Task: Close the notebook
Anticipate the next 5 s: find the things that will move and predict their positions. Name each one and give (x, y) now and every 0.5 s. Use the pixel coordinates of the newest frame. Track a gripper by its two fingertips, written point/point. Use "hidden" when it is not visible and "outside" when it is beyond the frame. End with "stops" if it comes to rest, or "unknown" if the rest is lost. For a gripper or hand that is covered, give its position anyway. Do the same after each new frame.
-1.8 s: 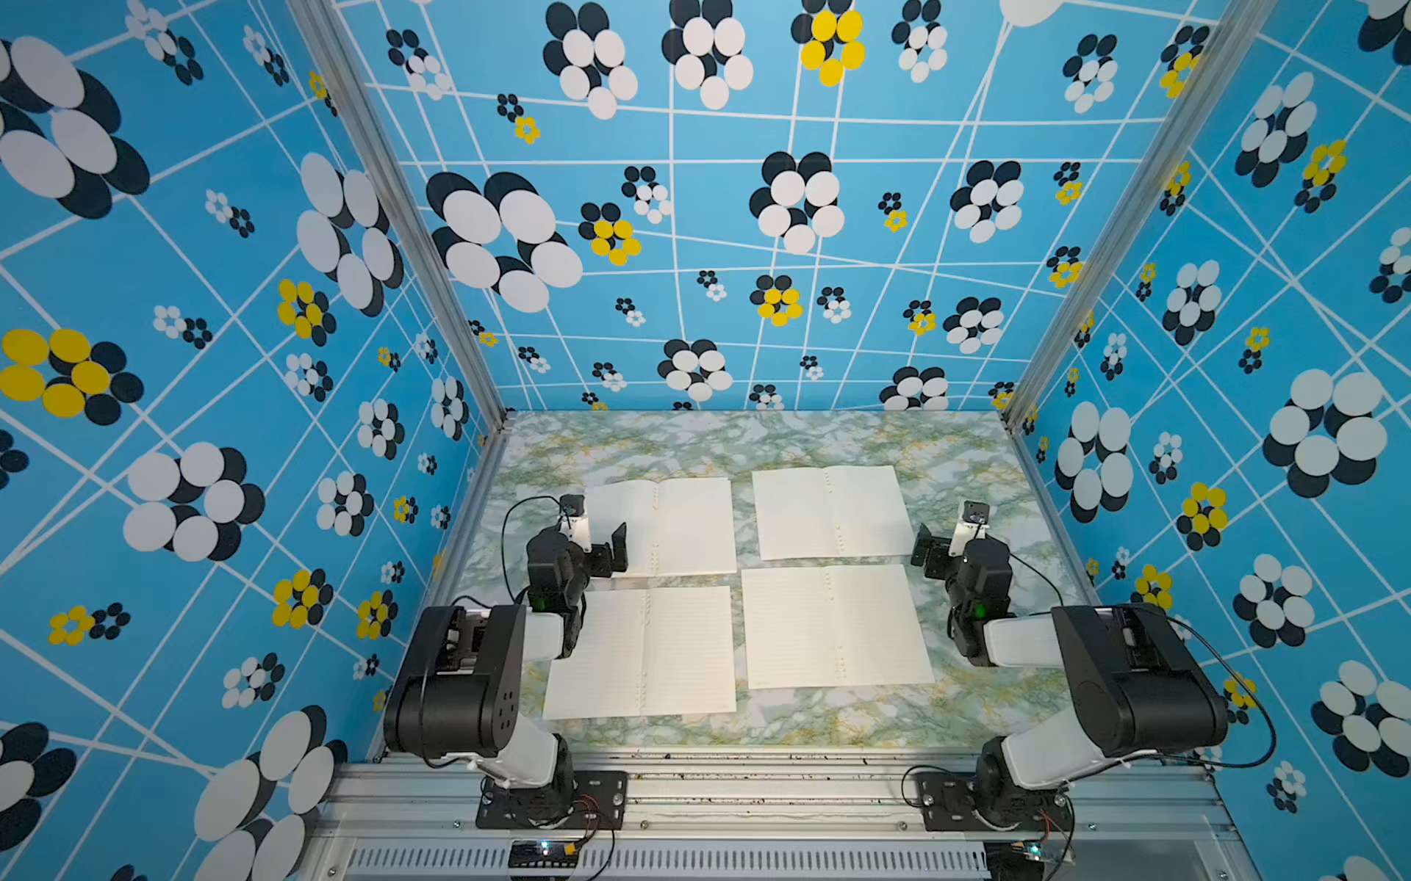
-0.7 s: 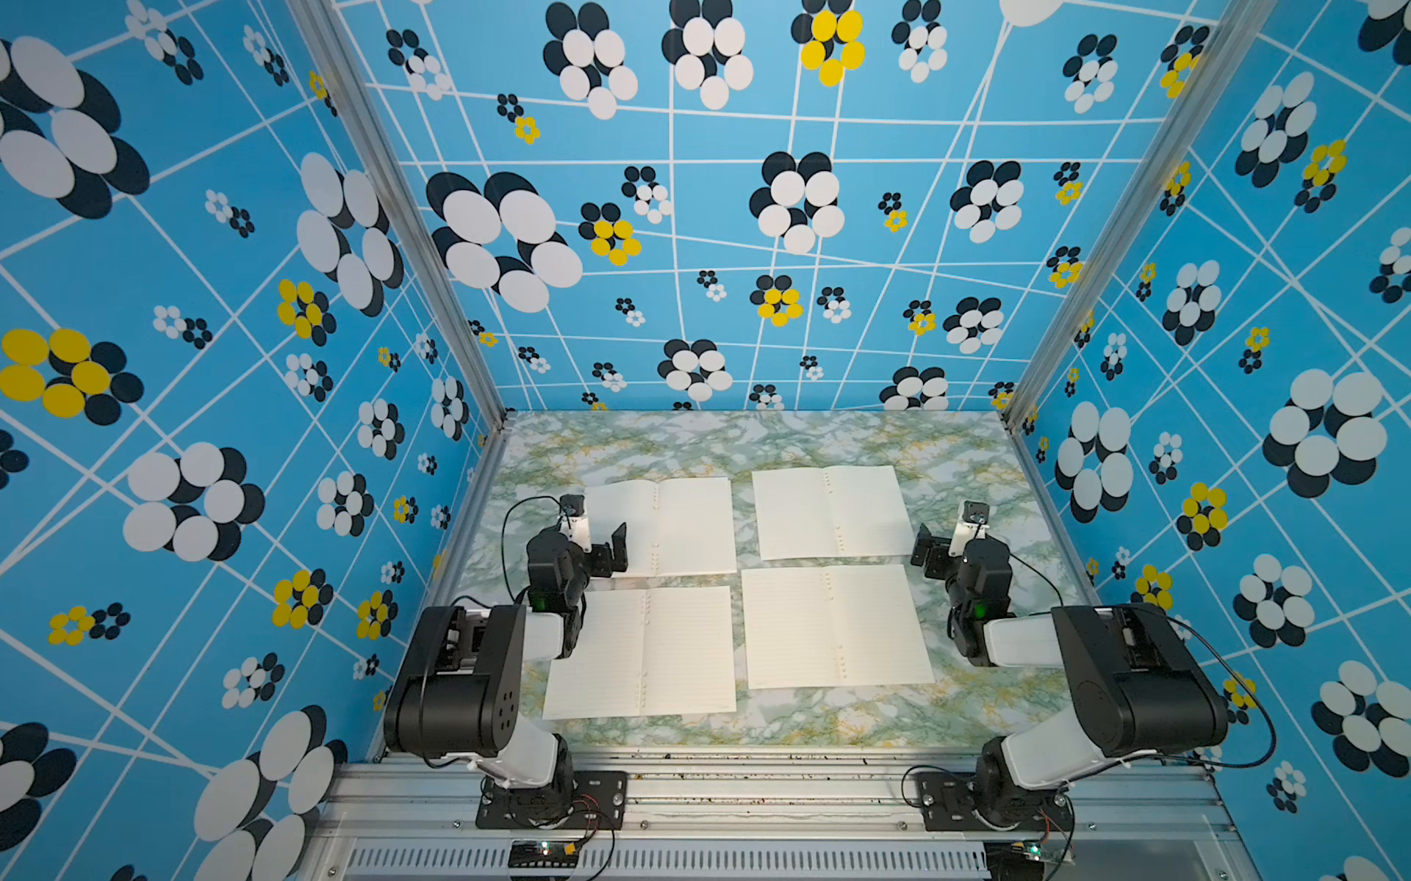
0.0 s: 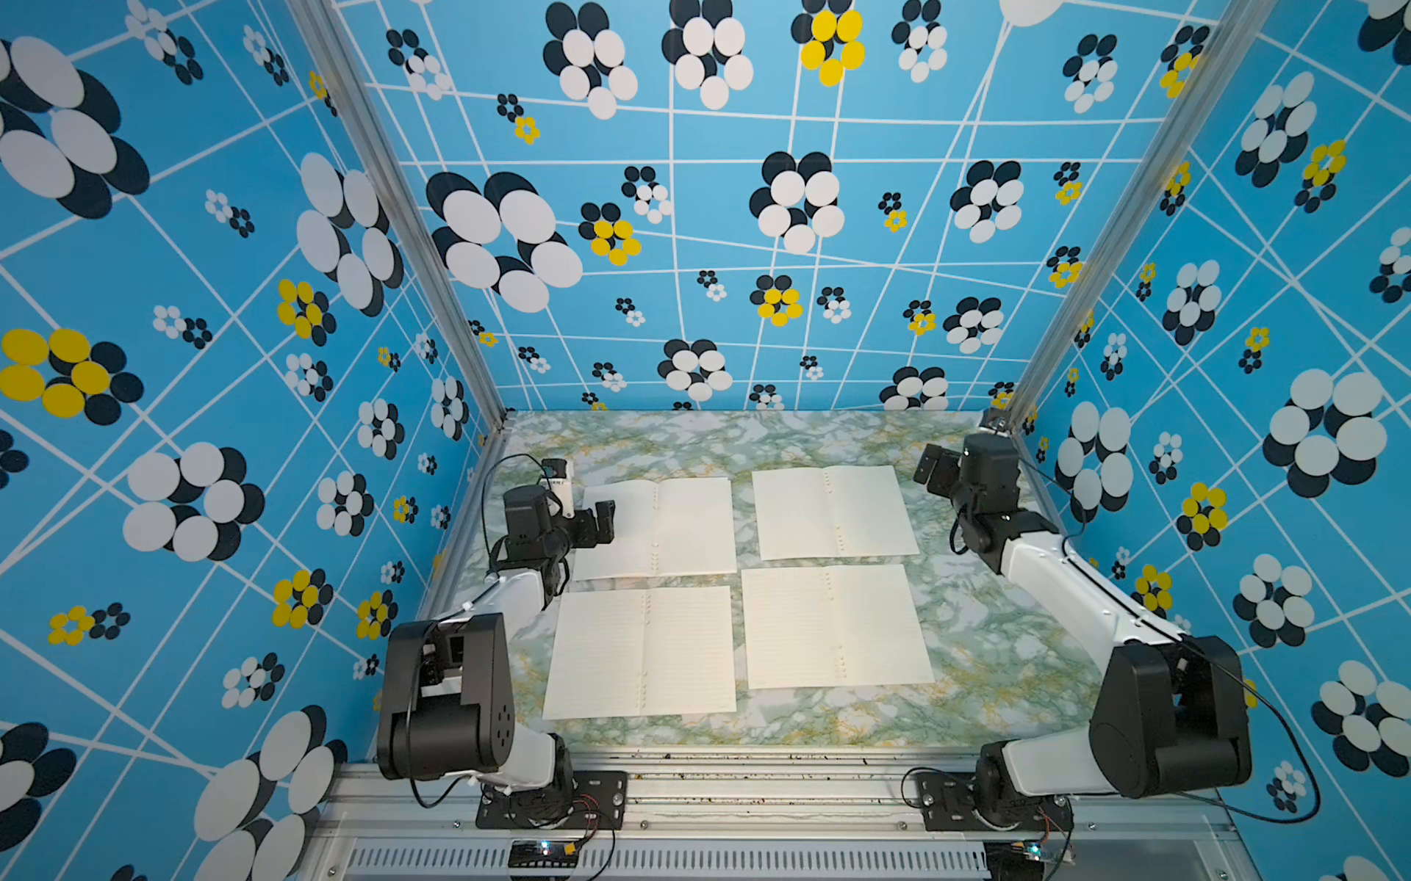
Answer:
robot's left gripper: (563, 505)/(612, 504) (538, 506)/(580, 493) (546, 546)/(583, 523) (556, 571)/(594, 548) (559, 573)/(601, 553) (561, 566)/(603, 548) (574, 564)/(616, 550) (596, 548)/(632, 530) (639, 526)/(672, 513) (636, 517)/(665, 504) (565, 541)/(594, 519)
robot's right gripper: (931, 451)/(987, 468) (782, 465)/(831, 474) (721, 496)/(767, 501) (699, 508)/(744, 515) (692, 516)/(737, 523) (690, 516)/(735, 524) (685, 520)/(730, 527) (684, 519)/(729, 526) (688, 517)/(733, 525) (721, 493)/(766, 504) (697, 496)/(740, 506)

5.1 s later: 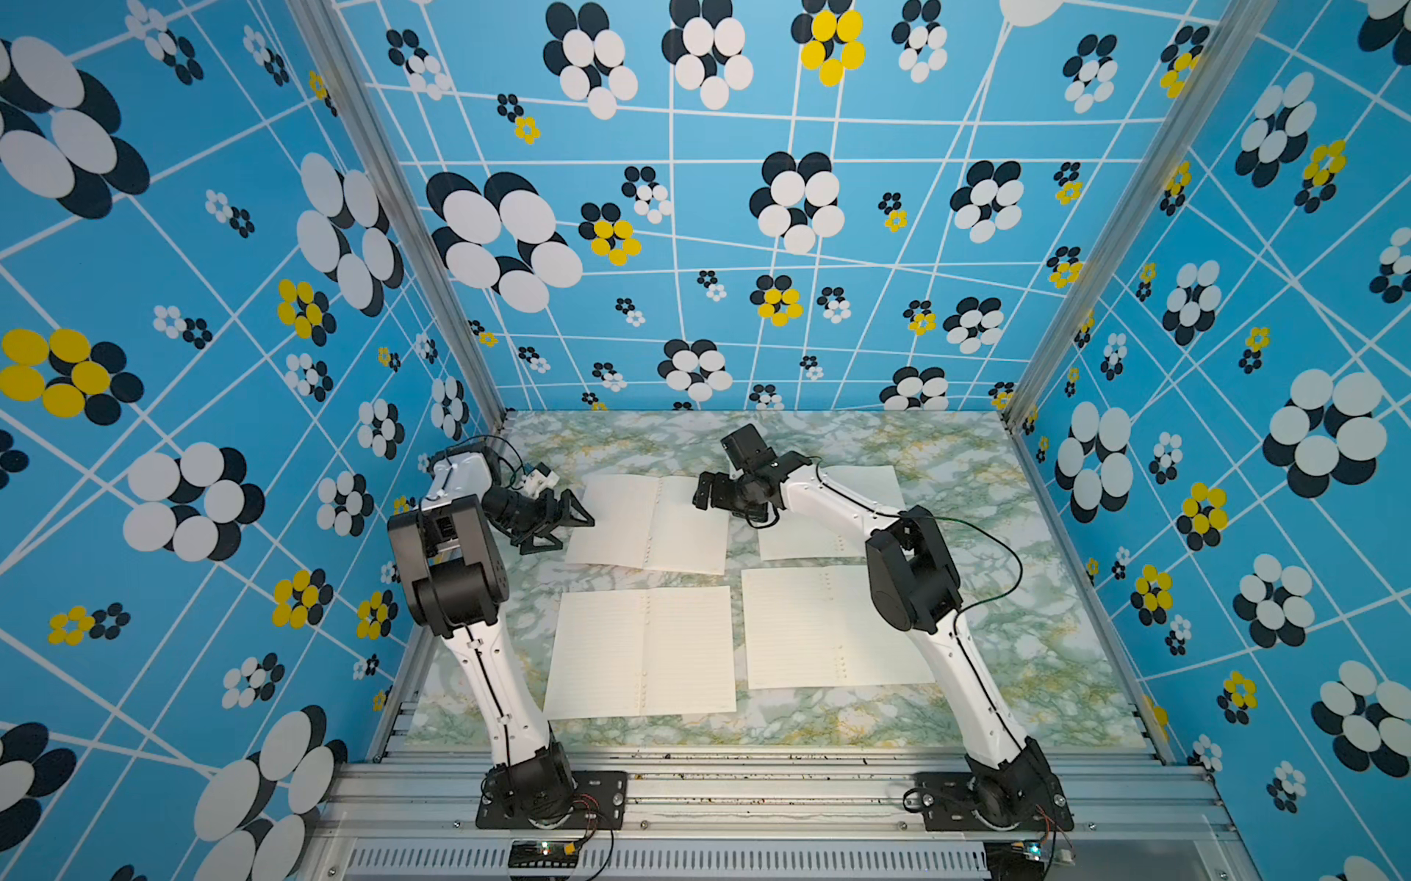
orange notebook: (650, 522) (650, 522) (646, 524) (651, 522) (657, 520) (675, 520) (686, 522) stops
robot's left gripper: (563, 545)/(593, 524) (552, 539)/(587, 523) (567, 535)/(602, 521) (574, 538)/(608, 523) (599, 516)/(630, 500) (661, 508)/(691, 499) (684, 532)/(714, 524) (676, 544)/(710, 539) (678, 537)/(713, 533) (713, 537)/(754, 535) (721, 520)/(767, 516)
robot's right gripper: (695, 499)/(737, 510) (688, 494)/(730, 503) (682, 495)/(724, 502) (682, 495)/(724, 502) (682, 495)/(724, 502) (689, 500)/(732, 506) (723, 486)/(767, 494) (729, 501)/(773, 509) (754, 486)/(799, 496) (844, 481)/(891, 494) (871, 477)/(919, 489)

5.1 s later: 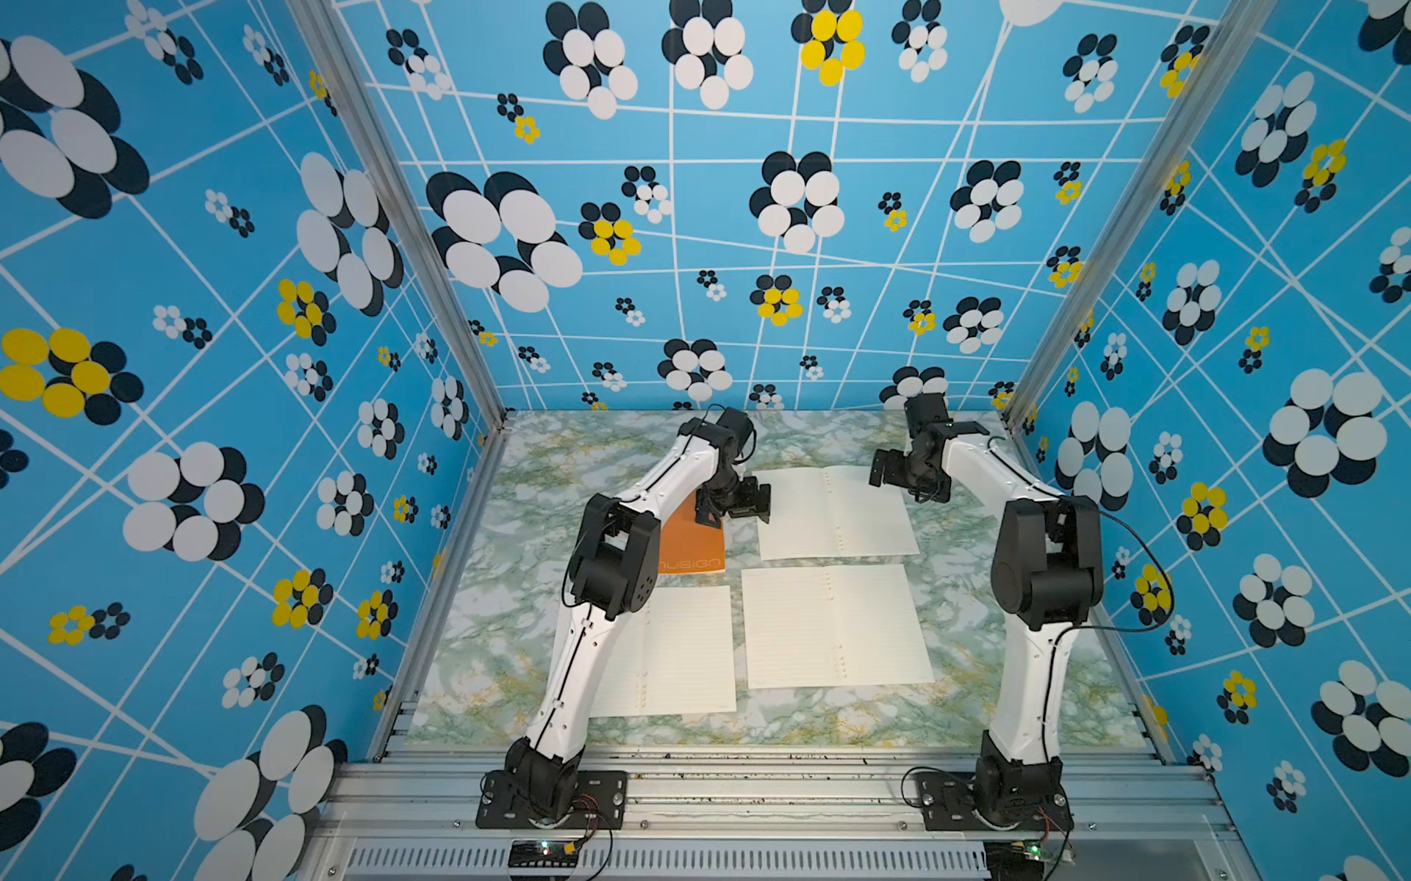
green notebook: (831, 513) (831, 513) (829, 513) (815, 513) (811, 511) (824, 511) (836, 511) (871, 505) stops
robot's left gripper: (721, 525)/(767, 520) (722, 528)/(769, 519) (733, 526)/(779, 516) (735, 525)/(782, 515) (741, 526)/(787, 514) (764, 523)/(811, 517) (781, 501)/(829, 495) (832, 504)/(882, 507) (862, 509)/(911, 518) (812, 500)/(859, 502) (738, 479)/(783, 475)
robot's right gripper: (875, 480)/(923, 492) (869, 495)/(914, 508) (862, 494)/(905, 510) (843, 498)/(887, 512) (841, 499)/(884, 512) (841, 498)/(884, 512) (843, 502)/(887, 515) (884, 496)/(929, 515) (921, 498)/(967, 522) (945, 480)/(988, 510) (898, 472)/(938, 496)

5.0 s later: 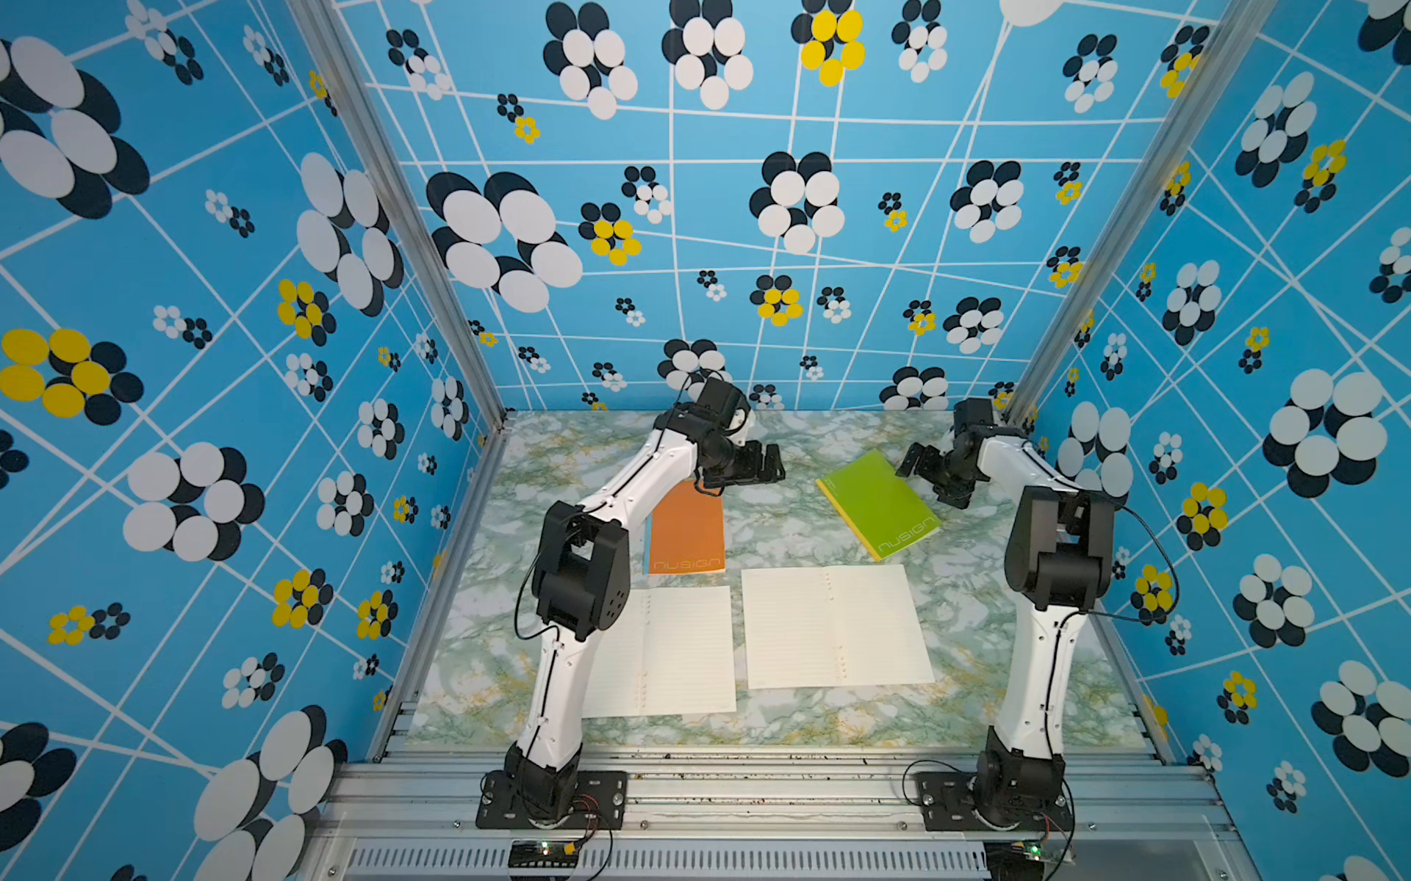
green notebook: (878, 507) (866, 505) (846, 505) (833, 503) (829, 504) stops
robot's left gripper: (738, 479)/(783, 475) (666, 484)/(711, 473) (632, 497)/(676, 485) (606, 515)/(651, 500) (576, 526)/(621, 508) (563, 532)/(609, 515) (551, 538)/(598, 521) (551, 561)/(599, 549) (541, 602)/(591, 597) (538, 627)/(589, 623) (536, 633)/(587, 633)
robot's right gripper: (898, 472)/(938, 497) (871, 493)/(913, 512) (829, 503)/(873, 517) (827, 487)/(871, 499) (820, 483)/(863, 495) (815, 482)/(857, 494) (811, 485)/(853, 496) (820, 483)/(869, 494) (717, 563)/(768, 568) (691, 607)/(742, 612) (689, 625)/(740, 628)

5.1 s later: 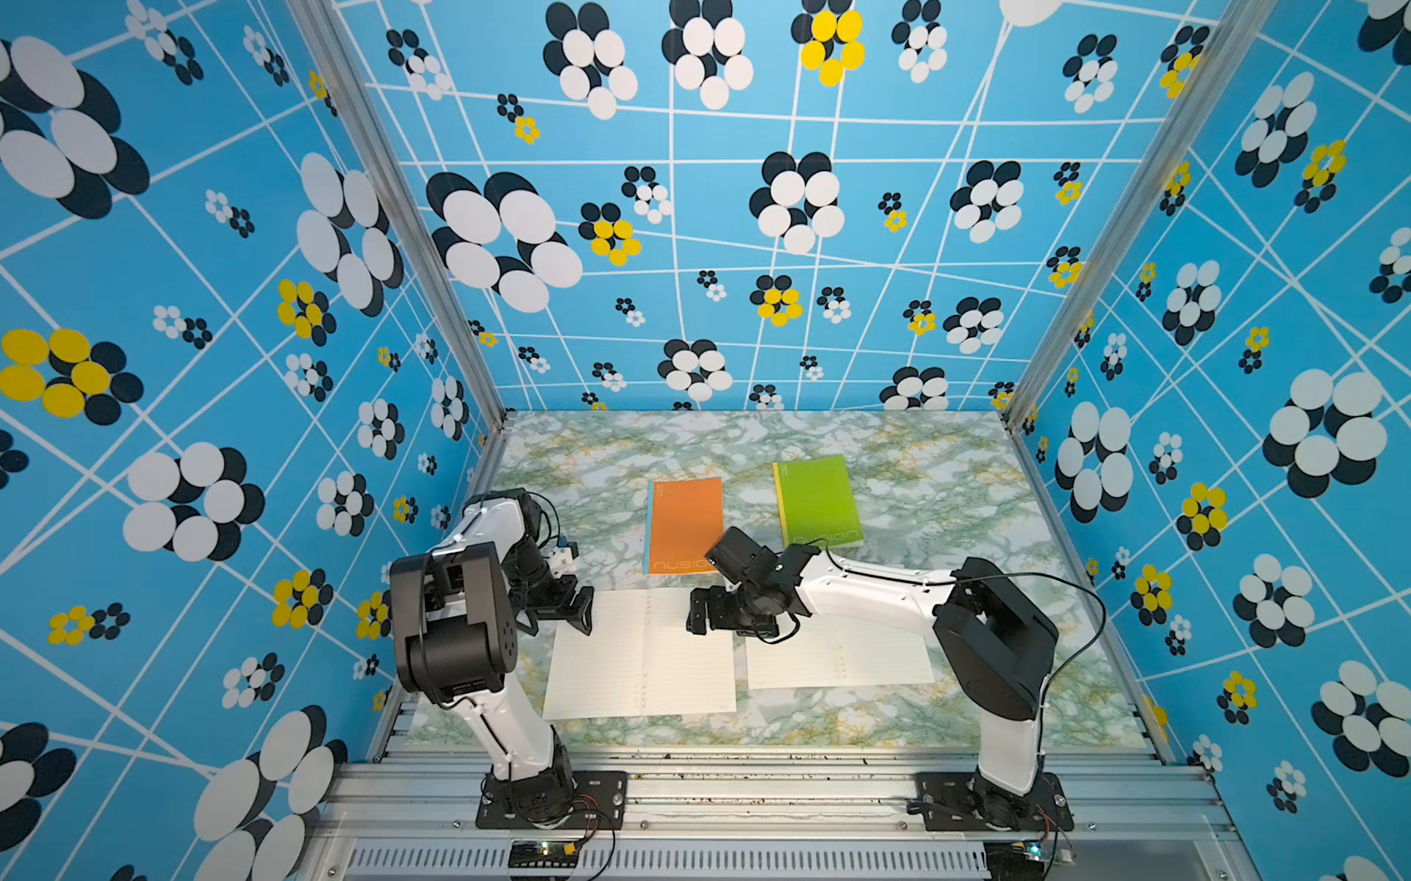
robot's left gripper: (537, 634)/(588, 633) (538, 635)/(589, 639) (543, 638)/(594, 642) (565, 626)/(614, 624) (589, 609)/(633, 604) (634, 609)/(673, 611) (587, 592)/(626, 587) (530, 624)/(565, 608) (516, 643)/(554, 627) (509, 648)/(548, 631) (521, 653)/(560, 636)
robot's right gripper: (689, 626)/(740, 629) (688, 633)/(739, 636) (674, 637)/(725, 638) (673, 636)/(724, 637) (671, 635)/(722, 636) (691, 625)/(742, 628) (695, 615)/(746, 617) (698, 615)/(750, 617) (695, 606)/(746, 609) (696, 599)/(747, 603) (680, 616)/(728, 621)

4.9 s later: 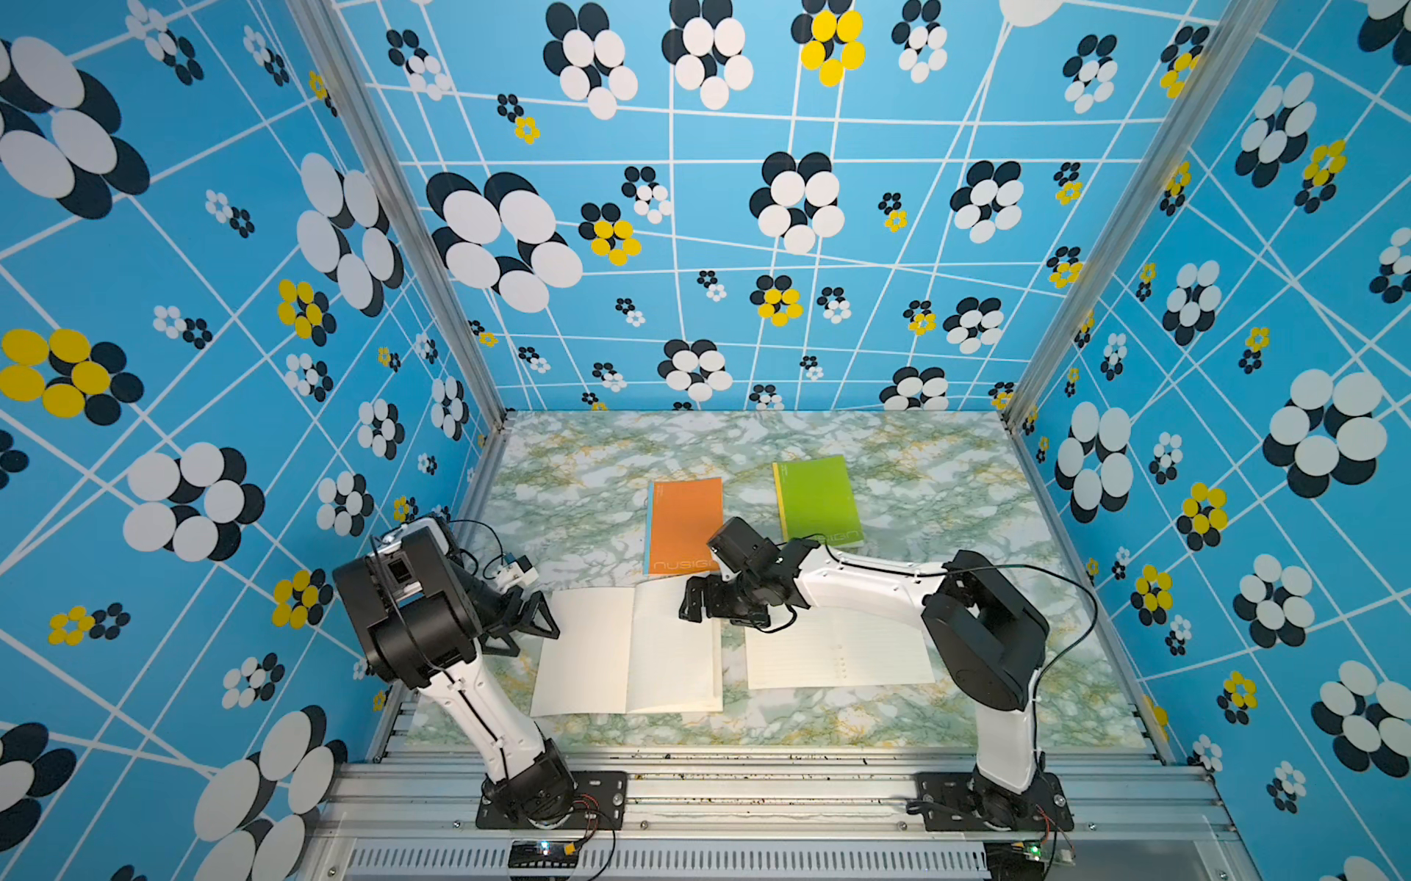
robot's left gripper: (519, 653)/(557, 636) (536, 658)/(575, 641) (553, 647)/(592, 632) (584, 610)/(622, 602) (635, 616)/(668, 614) (676, 616)/(710, 617) (701, 612)/(736, 618) (708, 603)/(744, 611) (705, 601)/(742, 609) (713, 589)/(757, 598) (728, 595)/(778, 595)
robot's right gripper: (681, 614)/(729, 619) (679, 619)/(729, 623) (674, 620)/(724, 624) (668, 619)/(717, 623) (689, 593)/(736, 601) (732, 568)/(780, 577) (766, 572)/(815, 585) (772, 578)/(822, 591) (773, 578)/(822, 591) (828, 554)/(878, 573) (874, 575)/(926, 599)

